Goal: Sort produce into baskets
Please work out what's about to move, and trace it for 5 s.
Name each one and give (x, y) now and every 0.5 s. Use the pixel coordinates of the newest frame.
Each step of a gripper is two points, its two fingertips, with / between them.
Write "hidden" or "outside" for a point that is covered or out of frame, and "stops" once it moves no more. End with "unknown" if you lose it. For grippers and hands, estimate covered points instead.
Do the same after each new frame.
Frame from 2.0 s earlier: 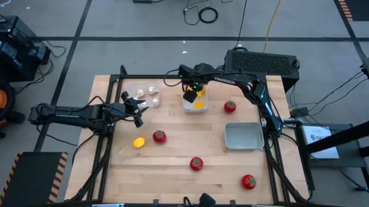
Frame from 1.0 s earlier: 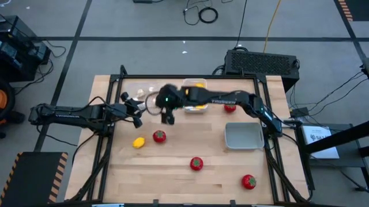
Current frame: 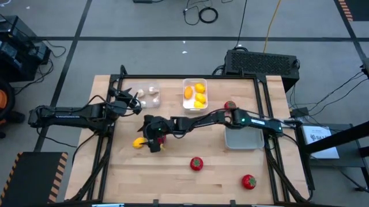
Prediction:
yellow lemon: (138, 143) (138, 144) (137, 145) (136, 145) (136, 144) (145, 133) hidden (190, 86) (194, 88) (196, 91) (197, 91)
red tomato: (160, 137) hidden hidden (175, 126) (175, 123) (173, 125) (178, 121) (172, 121) (175, 123) stops
robot's left gripper: (132, 88)/(138, 93) (130, 87)/(136, 91) (130, 86)/(136, 90) (131, 86)/(136, 90) (131, 86)/(136, 90) (131, 86)/(137, 91) (132, 87)/(137, 91) (132, 87)/(138, 91) (139, 92)/(143, 97) (148, 98)/(151, 104) (162, 111)/(163, 118)
robot's right gripper: (139, 143)/(137, 131) (136, 149)/(134, 138) (140, 150)/(138, 139) (137, 150)/(135, 139) (136, 148)/(135, 141) (144, 139)/(143, 132) (171, 109)/(172, 102) (190, 91)/(193, 86) (197, 94)/(201, 86) (195, 98)/(200, 89) (193, 106)/(197, 94)

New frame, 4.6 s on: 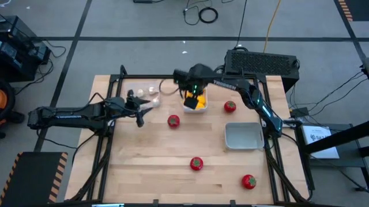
robot's left gripper: (151, 101)/(153, 107) (164, 113)/(164, 119) (173, 118)/(173, 125) (174, 116)/(174, 123) (173, 114)/(174, 120) (171, 106)/(174, 119) (172, 108)/(176, 122) (180, 113)/(182, 127) stops
robot's right gripper: (194, 101)/(198, 92) (193, 108)/(198, 96) (196, 127)/(201, 114) (196, 132)/(202, 119) (196, 131)/(202, 118) (196, 130)/(202, 117) (195, 128)/(202, 115) (196, 128)/(202, 115) (195, 128)/(202, 115) (202, 125)/(209, 115) (217, 126)/(222, 121)

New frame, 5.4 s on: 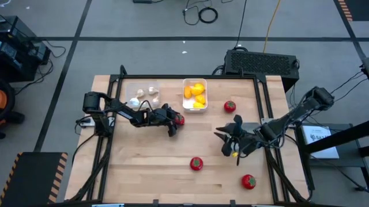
red tomato: (179, 120) (191, 129) (214, 138) (230, 136) (239, 136) (249, 139) stops
robot's left gripper: (180, 115)/(183, 125) (190, 120)/(193, 131) (218, 135)/(219, 149) (236, 130)/(236, 143) (235, 123)/(238, 138) (234, 124)/(237, 139) (207, 128)/(208, 144) (201, 153)/(198, 170) stops
robot's right gripper: (214, 132)/(216, 129) (221, 134)/(222, 131) (224, 130)/(224, 127) (224, 130)/(225, 127) (224, 130)/(225, 127) (224, 130)/(225, 127) (225, 134)/(225, 130) stops

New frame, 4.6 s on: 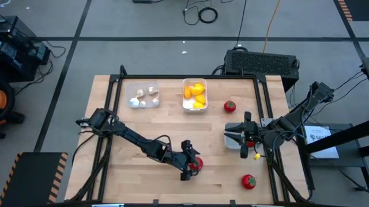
red tomato: (196, 164) (196, 164) (196, 164) (199, 162) (208, 147) (223, 129) (236, 133) (238, 135) stops
robot's left gripper: (200, 154)/(200, 170) (201, 156)/(201, 171) (201, 156)/(201, 171) (202, 157)/(202, 170) (210, 139)/(213, 152) (225, 124)/(229, 135) (240, 128)/(243, 140) (239, 126)/(244, 141) (238, 129)/(242, 143) (206, 125)/(207, 137) (163, 120)/(166, 131)
robot's right gripper: (224, 134)/(225, 131) (224, 134)/(225, 130) (224, 134)/(225, 130) (224, 134)/(225, 130) (224, 134)/(225, 130) (224, 132)/(224, 128) (224, 132)/(224, 128) (224, 132)/(224, 128) (225, 136)/(225, 133) (224, 156)/(223, 152) (215, 170)/(214, 167)

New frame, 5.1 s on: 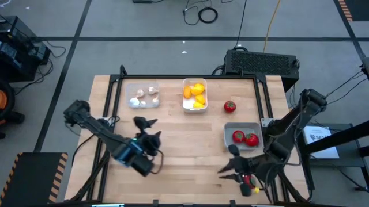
red tomato: (248, 182) (248, 182) (248, 182) (248, 182) (248, 183) (247, 180) (240, 158) (233, 137) (231, 132) stops
robot's left gripper: (158, 119)/(161, 131) (155, 123)/(159, 135) (161, 129)/(165, 142) (163, 134)/(165, 146) (163, 134)/(165, 147) (163, 134)/(165, 147) (163, 134)/(165, 147) (163, 134)/(165, 147) (163, 134)/(166, 147) (165, 138)/(166, 151) (161, 120)/(162, 133)
robot's right gripper: (218, 176)/(217, 172) (237, 178)/(238, 172) (243, 185)/(248, 174) (248, 189)/(255, 175) (247, 189)/(254, 177) (248, 190)/(252, 179) (234, 152)/(239, 141) (232, 134)/(239, 123) (232, 131)/(239, 119) (224, 118)/(231, 107) (224, 104)/(232, 95)

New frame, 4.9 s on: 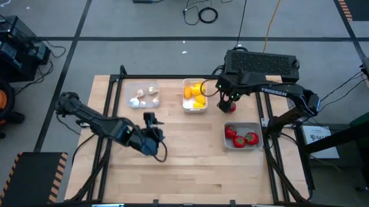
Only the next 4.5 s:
red tomato: (230, 106) (230, 106) (230, 106) (232, 107) (232, 107) (233, 111) (234, 120) (236, 127) (240, 129) (243, 131)
robot's left gripper: (165, 125)/(165, 138) (151, 112)/(154, 125) (152, 117)/(155, 129) (153, 117)/(156, 129) (154, 116)/(156, 129) (152, 117)/(155, 129) (149, 124)/(152, 137) (150, 127)/(153, 139) (154, 127)/(155, 140) (155, 129)/(156, 141)
robot's right gripper: (225, 104)/(233, 95) (226, 107)/(234, 99) (223, 106)/(233, 101) (227, 110)/(237, 106) (226, 110)/(236, 105) (224, 111)/(232, 107) (216, 112)/(224, 107) (232, 130)/(240, 122) (241, 133)/(250, 126) (240, 133)/(251, 124)

